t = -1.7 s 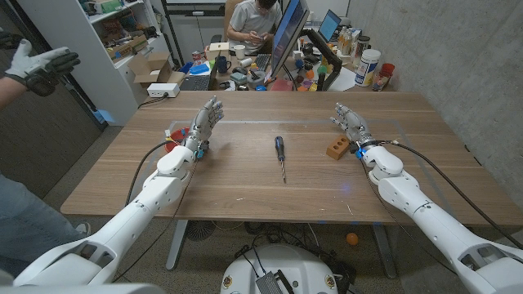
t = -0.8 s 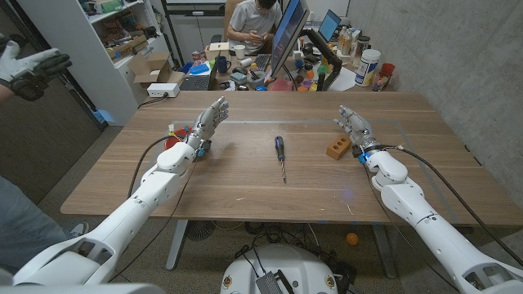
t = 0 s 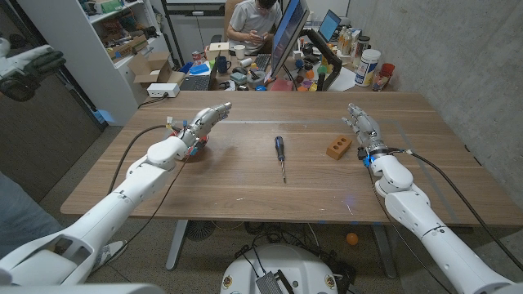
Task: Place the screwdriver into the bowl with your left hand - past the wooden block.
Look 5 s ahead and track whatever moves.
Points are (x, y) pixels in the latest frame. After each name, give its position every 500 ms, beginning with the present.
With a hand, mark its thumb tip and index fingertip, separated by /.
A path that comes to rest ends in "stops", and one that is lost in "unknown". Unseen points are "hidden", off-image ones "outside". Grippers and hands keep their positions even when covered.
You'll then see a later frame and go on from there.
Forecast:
left robot hand: (227, 116)/(231, 104) (228, 115)/(230, 103) (229, 114)/(229, 102) (227, 118)/(229, 104) (223, 125)/(231, 107) (221, 131)/(236, 111) (226, 132)/(244, 113) (230, 134)/(251, 115) (236, 136)/(260, 119) (245, 140)/(269, 124) (251, 146)/(275, 129)
gloved human hand: (2, 39)/(51, 46) (1, 42)/(46, 44) (0, 44)/(40, 42) (0, 45)/(34, 40) (0, 44)/(28, 39) stops

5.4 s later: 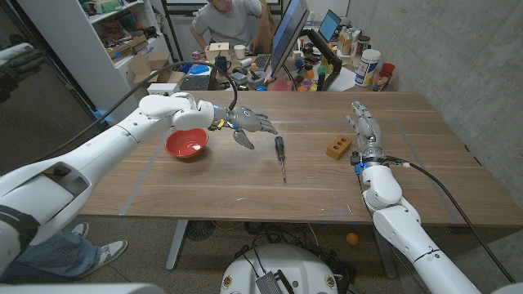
left robot hand: (253, 149)/(277, 133) (257, 148)/(281, 134) (260, 147)/(284, 134) (264, 148)/(287, 136) (266, 151)/(287, 140) (267, 152)/(285, 146) (270, 151)/(281, 149) (272, 150)/(279, 150) (271, 149)/(278, 148) (269, 147)/(276, 146) (268, 144)/(274, 142)
right robot hand: (346, 117)/(354, 103) (349, 119)/(356, 105) (352, 121)/(360, 108) (354, 122)/(362, 108) (355, 122)/(363, 108) (356, 124)/(365, 111) (358, 126)/(367, 114) (359, 127)/(368, 114) (358, 126)/(366, 114) (356, 125)/(364, 112) (356, 123)/(364, 109)
gloved human hand: (0, 49)/(29, 43) (0, 52)/(32, 48) (0, 55)/(35, 50) (0, 55)/(38, 50) (0, 55)/(41, 53) (0, 53)/(45, 57) (1, 52)/(48, 59) (1, 51)/(49, 60) (1, 51)/(47, 57) (0, 51)/(45, 53) (0, 51)/(42, 50)

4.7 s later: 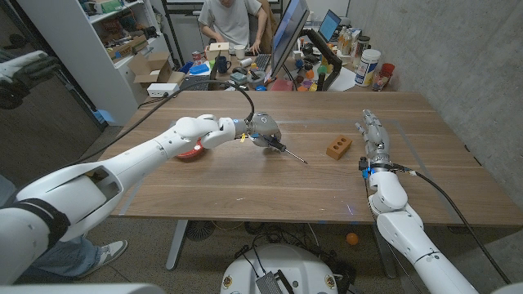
black and blue screwdriver: (280, 147) (279, 142) (274, 138) (266, 135) (254, 133) (243, 130) (231, 128) (221, 129) (212, 129) (203, 128) (196, 128)
left robot hand: (269, 146)/(275, 145) (266, 143)/(273, 140) (261, 140)/(269, 135) (253, 137)/(261, 132) (242, 136)/(249, 130) (232, 136)/(238, 128) (221, 135)/(226, 127) (212, 136)/(217, 127) (203, 136)/(208, 127) (194, 136)/(199, 128) (186, 137)/(192, 129)
right robot hand: (356, 124)/(364, 111) (355, 122)/(364, 108) (353, 119)/(360, 105) (350, 117)/(355, 103) (347, 117)/(352, 102) (344, 116)/(349, 102) (341, 116)/(346, 101) (337, 118)/(342, 104) (335, 119)/(339, 105) stops
gloved human hand: (0, 51)/(44, 52) (0, 51)/(41, 48) (0, 49)/(37, 45) (0, 47)/(34, 42) (0, 48)/(33, 42) (0, 48)/(33, 43) (0, 48)/(33, 43) (0, 49)/(33, 45) (0, 50)/(34, 46) stops

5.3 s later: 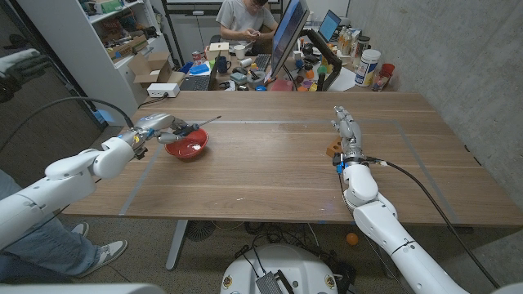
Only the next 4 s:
black and blue screwdriver: (192, 128) (188, 130) (187, 132) (190, 136) (194, 135) (194, 140) (193, 144) stops
left robot hand: (182, 138)/(187, 129) (179, 140)/(184, 131) (179, 145)/(181, 132) (181, 148)/(183, 135) (184, 146)/(186, 134) (191, 142)/(191, 134) (194, 136)/(195, 129) (194, 125)/(195, 118) (196, 111)/(196, 104)
gloved human hand: (0, 53)/(36, 50) (0, 55)/(35, 51) (0, 57)/(34, 54) (0, 61)/(36, 59) (0, 61)/(36, 57) (0, 60)/(36, 56) (0, 58)/(35, 54) (0, 55)/(31, 51) (0, 49)/(20, 45)

